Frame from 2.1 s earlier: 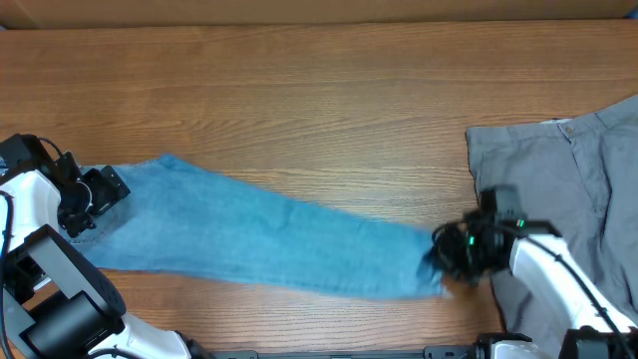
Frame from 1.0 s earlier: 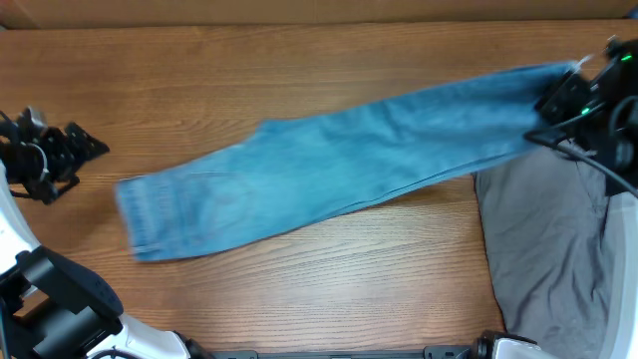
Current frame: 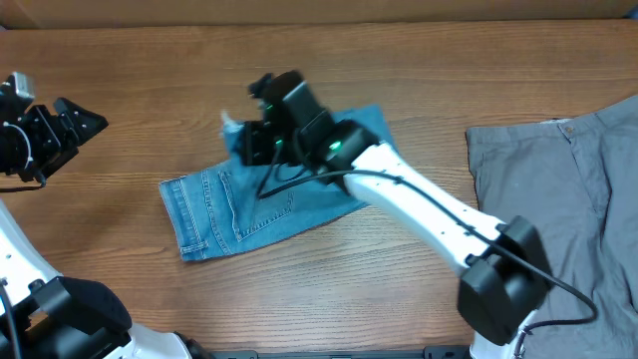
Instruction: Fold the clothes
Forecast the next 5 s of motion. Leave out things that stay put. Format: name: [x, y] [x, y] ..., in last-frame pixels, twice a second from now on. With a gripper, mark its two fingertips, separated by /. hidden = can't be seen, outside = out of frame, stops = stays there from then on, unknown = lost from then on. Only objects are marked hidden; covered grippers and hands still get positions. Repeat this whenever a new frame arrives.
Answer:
blue jeans: [284, 184] [282, 186] [281, 187] [279, 187] [277, 188] [275, 188] [267, 191] stops
robot's left gripper: [80, 147]/[108, 121] [85, 147]/[116, 120] [112, 142]/[141, 123] [224, 169]/[236, 167] [203, 230]/[223, 221] [198, 232]/[222, 220] [177, 217]/[205, 204] [121, 229]/[159, 197] [147, 253]/[179, 222] [150, 251]/[178, 222] [132, 243]/[166, 215]
robot's right gripper: [231, 145]/[231, 145] [188, 190]/[217, 185] [279, 142]/[306, 144] [379, 128]/[395, 133] [369, 159]/[398, 165] [363, 157]/[392, 161] [358, 156]/[375, 159] [320, 181]/[332, 183] [322, 192]/[332, 195] stops

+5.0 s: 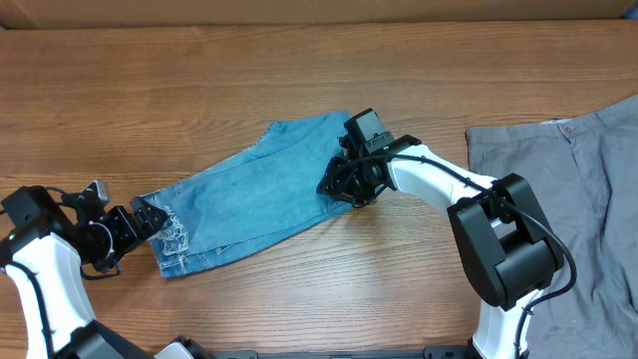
blue jeans: [263, 192] [263, 192] [263, 191] [264, 190] [231, 183] [206, 179] [213, 186] [223, 191] [227, 199] [230, 204] [238, 204]
robot's left gripper: [132, 243]/[166, 215] [156, 255]/[186, 228] [151, 252]/[175, 229] [171, 235]/[175, 232] [157, 229]/[158, 228] [120, 162]/[122, 161] [131, 175]/[133, 175] [145, 176]/[147, 175] [141, 191]/[143, 191] [146, 209]/[148, 209] [154, 206]/[156, 206]
robot's right gripper: [320, 191]/[333, 196] [320, 191]/[333, 196] [319, 191]/[332, 196] [319, 191]/[332, 196] [318, 196]/[329, 199] [314, 180]/[326, 183] [257, 164]/[262, 164] [215, 242]/[219, 241] [248, 180]/[248, 180] [307, 189]/[307, 189] [340, 189]/[340, 189]

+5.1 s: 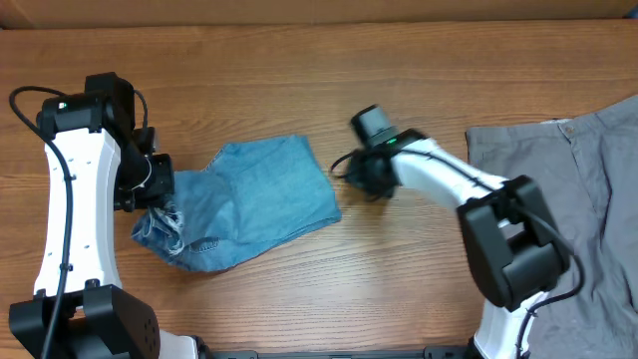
blue jeans: [240, 203] [246, 204] [259, 202] [261, 201] [253, 202] [267, 186] [271, 191] [268, 196] [262, 202] [261, 206] [263, 209]
robot's left gripper: [159, 204]/[161, 204] [168, 206]/[170, 206] [197, 200]/[198, 199] [202, 194]/[203, 193] [183, 193]/[185, 193] [178, 181]/[180, 181] [186, 191]/[188, 191] [187, 212]/[189, 212] [184, 206]/[185, 206] [182, 208]/[184, 207] [194, 202]/[196, 202]
robot's right gripper: [362, 183]/[362, 183] [334, 140]/[335, 140] [315, 158]/[315, 158] [327, 164]/[353, 168] [325, 191]/[341, 191] [369, 179]/[369, 179] [381, 148]/[391, 153] [278, 175]/[283, 175] [236, 229]/[239, 229] [257, 188]/[259, 187] [249, 205]/[250, 205]

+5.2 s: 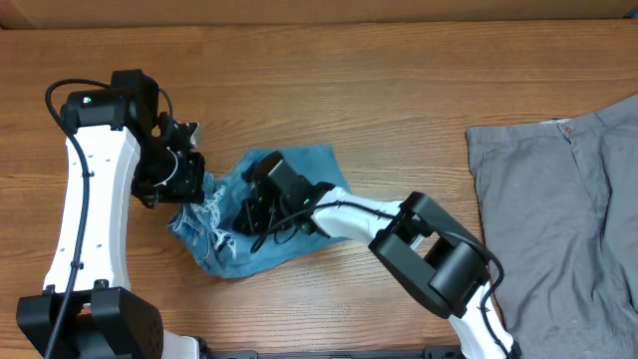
blue jeans: [264, 210] [294, 205] [328, 196] [344, 195] [351, 195] [356, 199] [355, 200] [356, 200] [357, 199] [355, 202] [353, 204]
robot's left gripper: [199, 199]/[201, 199] [236, 168]/[238, 168] [309, 165]/[311, 165] [307, 158]/[308, 159] [344, 162]/[345, 162] [394, 191]/[399, 192] [349, 181]/[387, 191] [306, 155]/[331, 160] [317, 200]/[332, 204] [305, 200]/[333, 206] [273, 183]/[310, 187]
robot's right gripper: [236, 226]/[237, 226] [278, 201]/[278, 201] [388, 172]/[391, 173] [419, 195]/[419, 195] [416, 201]/[416, 201] [416, 201]/[416, 201] [415, 206]/[419, 208] [422, 154]/[427, 156] [399, 191]/[404, 192] [394, 216]/[397, 218] [395, 198]/[403, 201]

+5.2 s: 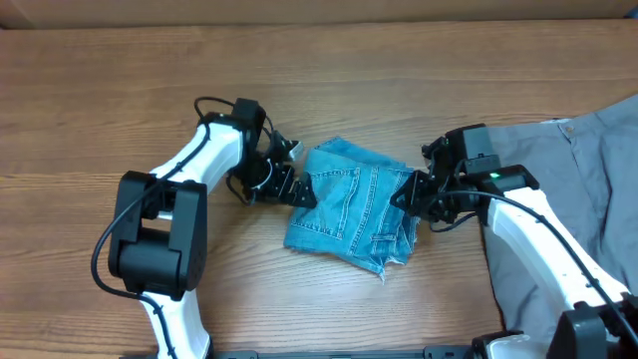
blue jeans: [352, 205] [342, 199] [330, 191] [285, 159] [159, 98] [128, 122] stops
robot's left gripper: [283, 200]/[316, 204] [295, 203]/[325, 206] [330, 217]/[331, 217] [257, 141]/[259, 141] [113, 116]/[118, 111] [79, 171]/[106, 137] [129, 112]/[188, 114] [149, 193]/[215, 207] [152, 187]/[216, 200] [155, 182]/[218, 194] [156, 180]/[219, 191]
robot's right gripper: [391, 203]/[398, 205] [382, 224]/[386, 225] [385, 227]/[385, 227] [395, 187]/[396, 188] [397, 187]/[398, 187] [397, 186]/[398, 186] [418, 138]/[429, 139] [447, 154]/[502, 145] [443, 178]/[498, 172] [475, 156]/[541, 146] [443, 205]/[497, 191]

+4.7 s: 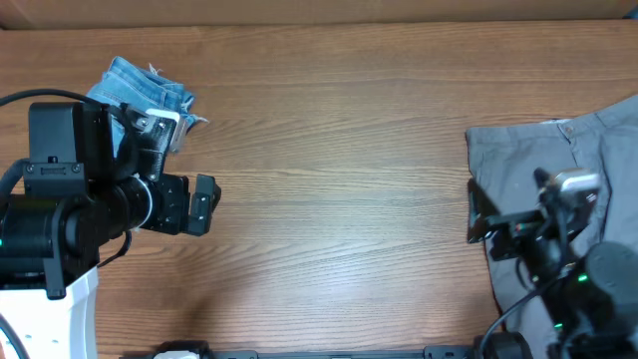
robot's left gripper: [155, 181]/[218, 193] [157, 180]/[219, 191] [157, 179]/[219, 190] [157, 179]/[219, 190] [157, 178]/[219, 190] [158, 158]/[225, 181] [172, 212]/[234, 231] [198, 207]/[251, 225] stops
robot's right gripper: [470, 183]/[533, 173] [435, 213]/[486, 197] [427, 220]/[476, 204] stops

